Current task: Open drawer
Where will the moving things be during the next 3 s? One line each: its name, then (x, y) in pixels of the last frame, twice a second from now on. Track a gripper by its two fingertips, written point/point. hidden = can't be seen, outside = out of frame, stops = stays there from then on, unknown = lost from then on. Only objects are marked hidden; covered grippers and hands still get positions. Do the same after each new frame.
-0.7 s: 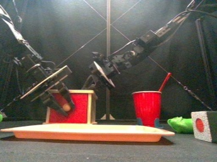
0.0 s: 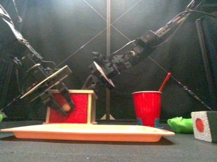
red wooden drawer: (70, 108) (68, 108) (66, 107) (64, 105) (62, 104) (60, 103) (58, 102)
robot's left gripper: (59, 109)/(71, 100) (56, 107)/(69, 98) (52, 106)/(65, 96) (51, 103)/(65, 93) (49, 102)/(63, 91) (43, 101)/(57, 89) (43, 101)/(58, 89)

